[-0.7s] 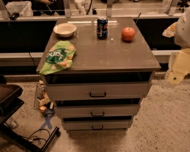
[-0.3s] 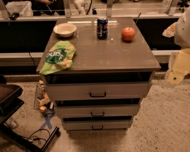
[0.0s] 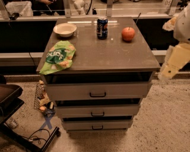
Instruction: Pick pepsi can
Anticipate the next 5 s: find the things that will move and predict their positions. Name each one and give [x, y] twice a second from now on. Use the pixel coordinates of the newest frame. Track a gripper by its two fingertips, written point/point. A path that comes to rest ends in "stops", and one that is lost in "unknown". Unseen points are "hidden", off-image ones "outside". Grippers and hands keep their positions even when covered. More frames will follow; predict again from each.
robot gripper: [162, 78]/[164, 27] [147, 63]/[164, 23] [137, 52]/[161, 18] [130, 44]/[157, 12] [123, 37]/[153, 6] [111, 29]/[141, 3] [103, 25]/[131, 4] [97, 21]/[123, 5] [91, 18]/[114, 7] [88, 20]/[107, 11] [91, 23]/[102, 16]

